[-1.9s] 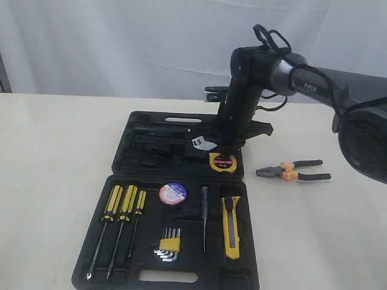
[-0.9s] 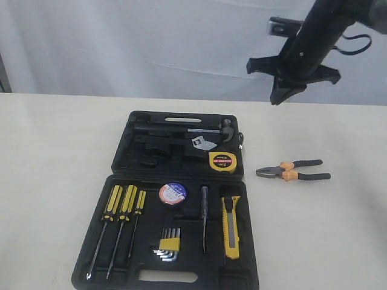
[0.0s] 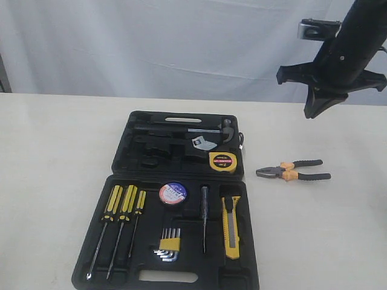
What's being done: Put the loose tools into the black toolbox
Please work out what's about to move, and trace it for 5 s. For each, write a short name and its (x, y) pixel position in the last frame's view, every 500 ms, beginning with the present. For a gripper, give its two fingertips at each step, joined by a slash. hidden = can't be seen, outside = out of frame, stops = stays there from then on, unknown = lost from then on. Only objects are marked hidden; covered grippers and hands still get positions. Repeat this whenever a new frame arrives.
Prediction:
robot's right gripper: (308, 113)/(308, 113) (316, 95)/(317, 95) (320, 90)/(320, 90) (290, 130)/(290, 130) (263, 148)/(264, 148) (263, 161)/(263, 161) (267, 170)/(267, 170) (264, 158)/(264, 158) (265, 176)/(266, 176) (283, 167)/(283, 167) (283, 153)/(283, 153)

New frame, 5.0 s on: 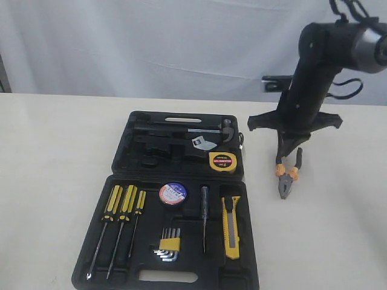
pliers with orange and black handles: (288, 173) (288, 173) (288, 173) (288, 173) (288, 173) (288, 173) (289, 168) (283, 154) (242, 125) (173, 99) (169, 126)
robot's right gripper: (283, 153)/(283, 153) (310, 161)/(310, 161) (285, 169)/(313, 173) (276, 162)/(316, 169) (271, 180)/(306, 187) (278, 184)/(296, 187) (282, 182)/(298, 183) (287, 174)/(303, 173) (247, 136)/(259, 130) (180, 105)/(188, 93) (187, 138)/(189, 125)

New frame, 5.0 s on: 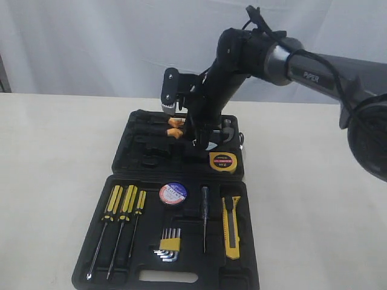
pliers with orange and black handles: (169, 126) (161, 141) (159, 148) (157, 155) (158, 159) stops
robot's right gripper: (187, 138)/(189, 125) (177, 152)/(177, 139) (169, 163)/(170, 150) (175, 165)/(176, 152) (171, 157)/(176, 133) (169, 130)/(169, 130) (163, 152)/(163, 152) (162, 150)/(162, 150) (170, 123)/(170, 123) (236, 133)/(236, 133) (276, 251)/(276, 251)

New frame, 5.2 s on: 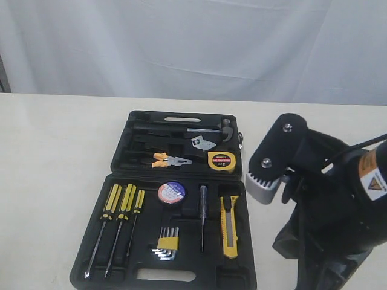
robot's right gripper: (281, 248)/(281, 248) (291, 205)/(291, 205) (313, 211)/(313, 211) (288, 234)/(288, 234) (307, 215)/(307, 215) (298, 220)/(298, 220) (243, 253)/(243, 253) (177, 289)/(177, 289) outside outside outside

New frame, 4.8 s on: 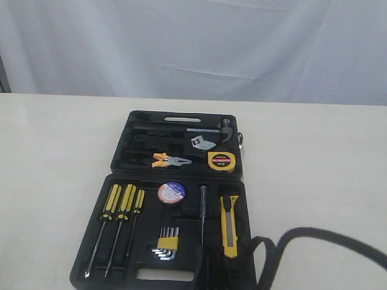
black plastic toolbox: (170, 204) (170, 204) (170, 205) (175, 228) (171, 225) (166, 221) (163, 219) stops
robot's right gripper: outside outside outside (144, 217)/(146, 203) (157, 143)/(161, 134) (183, 176)/(189, 163) (172, 167)/(187, 144) (193, 140)/(193, 139) (256, 180)/(256, 179) (256, 143)/(256, 143) (268, 116)/(268, 116)

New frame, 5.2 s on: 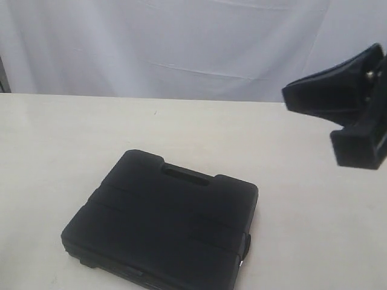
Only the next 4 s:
robot's right gripper: (293, 94)/(293, 94) outside outside outside outside outside outside stops

